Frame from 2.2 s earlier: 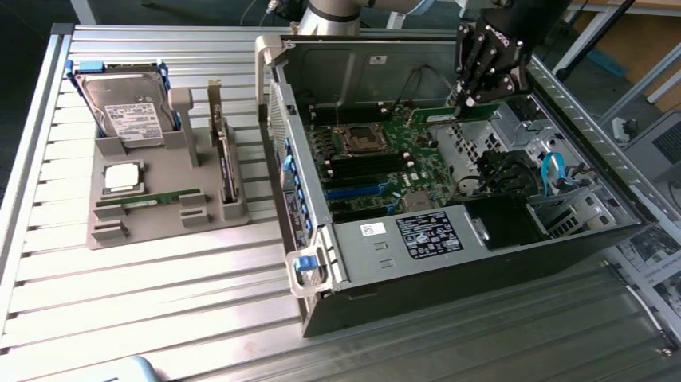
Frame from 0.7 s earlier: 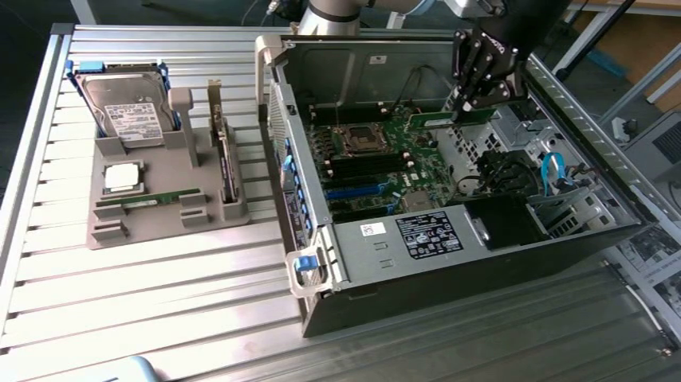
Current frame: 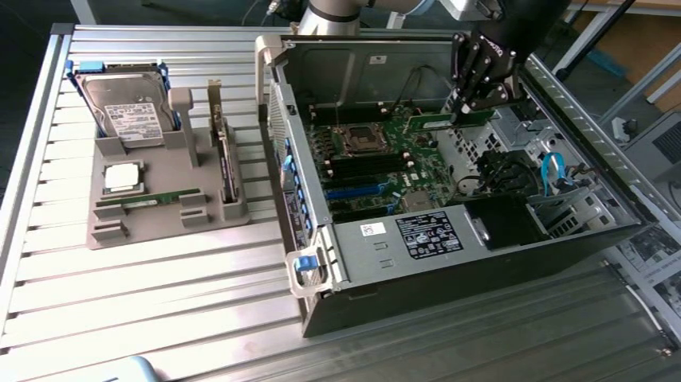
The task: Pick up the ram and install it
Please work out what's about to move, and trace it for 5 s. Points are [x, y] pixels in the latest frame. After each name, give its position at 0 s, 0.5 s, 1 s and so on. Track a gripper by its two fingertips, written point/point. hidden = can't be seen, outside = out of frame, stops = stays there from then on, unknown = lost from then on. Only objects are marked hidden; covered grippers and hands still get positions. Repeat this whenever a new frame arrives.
green RAM stick: [450, 121] [449, 122] [447, 124] [446, 126] [444, 128] [443, 130] [441, 131] [441, 133] stops
gripper: [455, 117]/[456, 119] [454, 118]/[455, 120] [453, 120]/[454, 122] [452, 122]/[453, 124] [451, 123]/[452, 125] [450, 125]/[451, 127] [449, 127]/[450, 129] [447, 128]/[448, 130] [446, 130]/[447, 131] stops

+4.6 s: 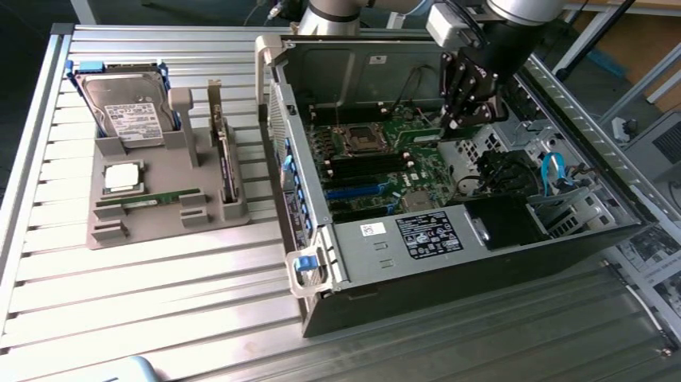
green RAM stick: [437, 135] [437, 136] [435, 138] [434, 139] [433, 140] [432, 141] [432, 142] stops
gripper: [444, 131]/[445, 133] [443, 133]/[444, 134] [442, 134]/[443, 136] [441, 135]/[442, 137] [440, 136]/[441, 138] [440, 138]/[441, 139] [439, 139]/[440, 141] [438, 140]/[439, 142] stops

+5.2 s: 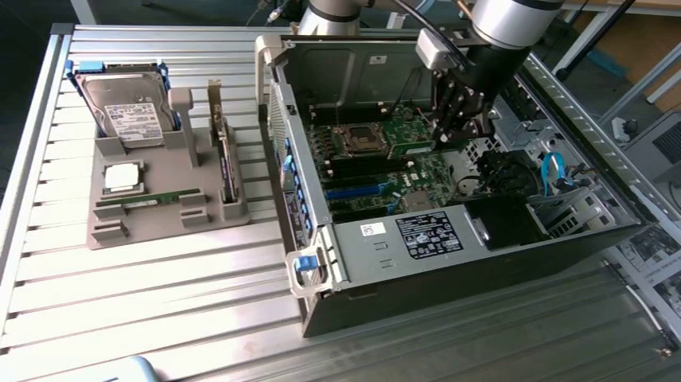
green RAM stick: [429, 147] [428, 149] [426, 150] [426, 151] [425, 153] [424, 154] [423, 155] [421, 156] stops
gripper: [436, 144]/[437, 146] [435, 145]/[436, 147] [435, 146]/[436, 148] [434, 148]/[435, 149] [433, 149]/[434, 151] [432, 151]/[433, 152] [432, 152]/[432, 154] [429, 153]/[430, 154] [426, 154]/[427, 155] stops

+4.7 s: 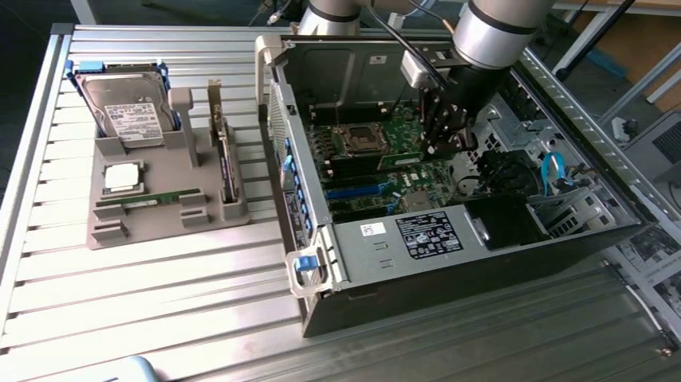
green RAM stick: [417, 158] [416, 159] [414, 159] [413, 159] [411, 160] [409, 160] [404, 160] [399, 160] [395, 160] [390, 159] [387, 159]
gripper: [424, 155]/[425, 157] [423, 156]/[424, 158] [422, 156]/[423, 158] [421, 156]/[422, 158] [420, 156]/[421, 158] [417, 157]/[418, 159] [412, 158]/[412, 159] [405, 157]/[406, 159] [400, 157]/[401, 159] [397, 158]/[398, 159] [394, 157]/[395, 159]

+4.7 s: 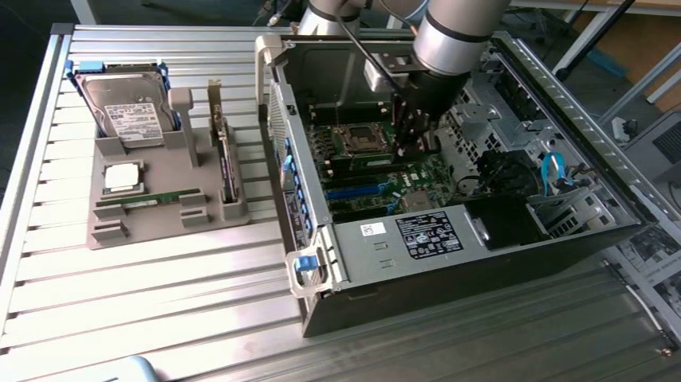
green RAM stick: [388, 159] [386, 158] [383, 158] [380, 157] [378, 156] [377, 156] [376, 157] stops
gripper: [396, 158]/[397, 159] [393, 156]/[394, 158] [389, 156]/[390, 158] [387, 156]/[388, 157] [385, 154]/[386, 156] [383, 155]/[384, 156] stops

